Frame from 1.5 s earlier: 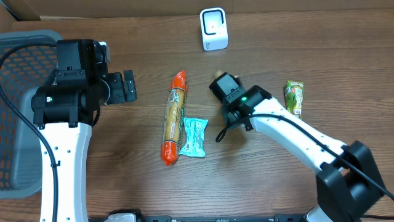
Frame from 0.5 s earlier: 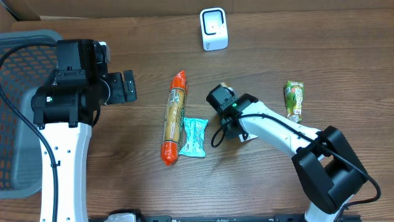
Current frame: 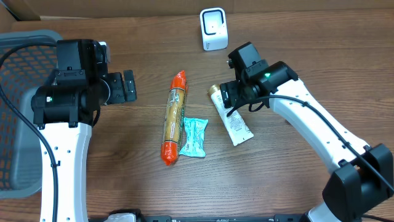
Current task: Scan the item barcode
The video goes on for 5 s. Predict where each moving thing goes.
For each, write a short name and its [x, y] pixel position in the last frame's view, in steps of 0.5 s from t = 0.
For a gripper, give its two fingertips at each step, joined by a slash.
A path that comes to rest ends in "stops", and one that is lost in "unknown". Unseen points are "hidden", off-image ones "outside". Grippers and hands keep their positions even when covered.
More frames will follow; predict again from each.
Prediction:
white tube with gold cap: [230, 115] [228, 116] [226, 118] [224, 119] [224, 114] [230, 93] [233, 91] [233, 61] [240, 26] [241, 16] [233, 17]
robot's right gripper: [225, 99]/[250, 93] [220, 120]/[241, 107] [228, 120]/[241, 111] [225, 120]/[227, 119] [228, 117]/[228, 117] [233, 96]/[233, 96] [234, 96]/[234, 96] [239, 69]/[239, 69] [243, 29]/[243, 29] [241, 23]/[241, 23] [237, 24]/[237, 24]

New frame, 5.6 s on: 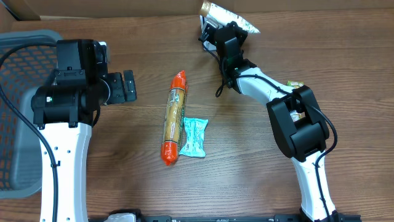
white tube with gold cap: [230, 18] [231, 17] [238, 23] [265, 35] [272, 78] [287, 92] [291, 96] stops
green pouch: [294, 102] [294, 102] [294, 102] [294, 102] [294, 102] [300, 104] [306, 108] stops
robot's right gripper: [235, 25]/[235, 25] [236, 24]/[236, 24] [238, 34]/[238, 34] [269, 40]/[269, 40] [271, 81]/[271, 81] [285, 91]/[288, 94] [283, 94]/[300, 103] [239, 85]/[264, 91] [189, 110]/[211, 110] [192, 121]/[208, 123] [201, 121]/[201, 121]

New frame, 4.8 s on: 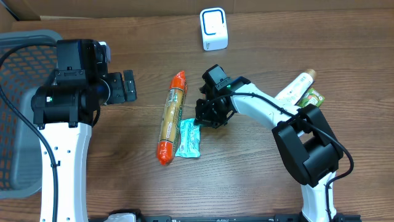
teal packet: [189, 138] [200, 134] [211, 131] [220, 128] [220, 128] [220, 128] [220, 128] [220, 128] [220, 128] [222, 127] [230, 121]
robot's right gripper: [196, 124]/[197, 124] [224, 110]/[224, 110] [229, 121]/[235, 121] [216, 120]/[216, 120] [210, 119]/[210, 119] [214, 123]/[214, 123] [216, 126]/[216, 126] [214, 126]/[214, 126] [214, 129]/[215, 128] [210, 132]/[217, 127] [212, 133]/[229, 119]

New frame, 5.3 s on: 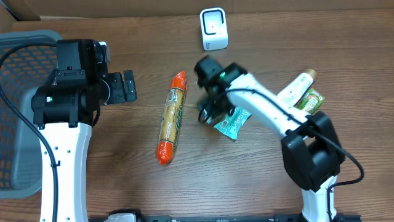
teal packet: [235, 118] [235, 118] [232, 120] [229, 123] [225, 124] [223, 124] [223, 124] [222, 125] [219, 126] [222, 120] [227, 111]
robot's right gripper: [209, 115]/[231, 101] [246, 96]/[263, 87] [243, 114]/[253, 110] [230, 112]/[243, 112] [223, 110]/[241, 110] [240, 101]/[259, 101] [234, 112]/[248, 111] [223, 125]/[234, 124] [229, 125]/[229, 125] [234, 121]/[234, 121] [240, 106]/[240, 106]

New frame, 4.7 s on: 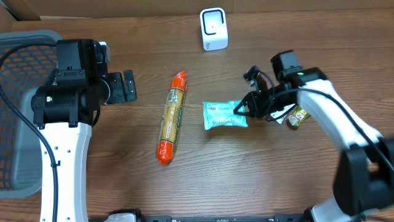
teal packet: [225, 115] [229, 107] [236, 101] hidden hidden [231, 1] [221, 11] [222, 12] [225, 21] [235, 38] [297, 76]
robot's right gripper: [236, 111]/[236, 111] [242, 107]/[242, 107] [249, 84]/[249, 84] [243, 19]/[243, 19] outside [230, 1]/[230, 1] [222, 11]/[222, 11] [224, 11]/[224, 11] [219, 22]/[219, 22] [251, 34]/[251, 34] [312, 77]/[312, 77]

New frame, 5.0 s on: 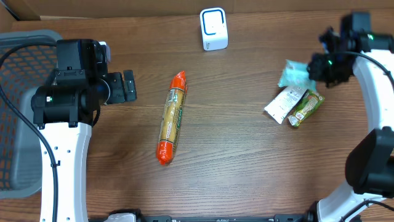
teal packet: [297, 76] [295, 89] [295, 90] [294, 90] [293, 90] [293, 90] [293, 90] [293, 90] hidden hidden [293, 90]
spaghetti pack with orange ends: [172, 118] [172, 118] [172, 118] [172, 118] [172, 118] [178, 120] [203, 120] [219, 101] [226, 74] [226, 43] hidden
robot's right gripper: [312, 77]/[312, 77] [300, 88]/[324, 101] [229, 66]/[253, 70] [171, 101]/[198, 101] [158, 124]/[185, 122] [175, 124]/[178, 124] [202, 128]/[204, 128] [211, 117]/[212, 117] [230, 88]/[231, 87] [222, 58]/[225, 56] [232, 25]/[234, 24]

